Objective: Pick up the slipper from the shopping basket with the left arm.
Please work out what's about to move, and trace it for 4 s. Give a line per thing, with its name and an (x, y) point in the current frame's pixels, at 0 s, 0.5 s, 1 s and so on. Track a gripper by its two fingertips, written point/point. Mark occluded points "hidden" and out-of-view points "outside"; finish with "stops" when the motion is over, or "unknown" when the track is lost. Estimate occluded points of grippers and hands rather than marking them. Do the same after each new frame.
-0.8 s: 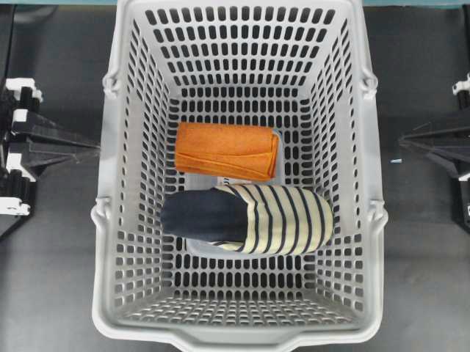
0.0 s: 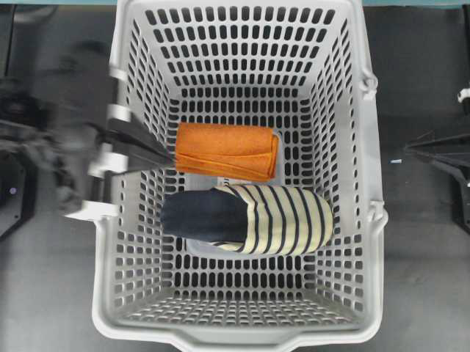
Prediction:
striped slipper with navy insole: (248, 219) (248, 219) (248, 219) (248, 219) (246, 218) (243, 209) (243, 201) stops
left gripper: (175, 158)/(175, 162) (216, 142)/(214, 205) (244, 146)/(240, 239) (249, 178)/(246, 254) (247, 186)/(244, 244) (246, 176)/(242, 233) (246, 167)/(243, 224) stops
right gripper: (405, 147)/(405, 151) (405, 149)/(405, 153) (404, 152)/(404, 156) (402, 156)/(402, 161) (403, 156)/(403, 161) (406, 155)/(406, 160) (408, 155)/(408, 159) stops

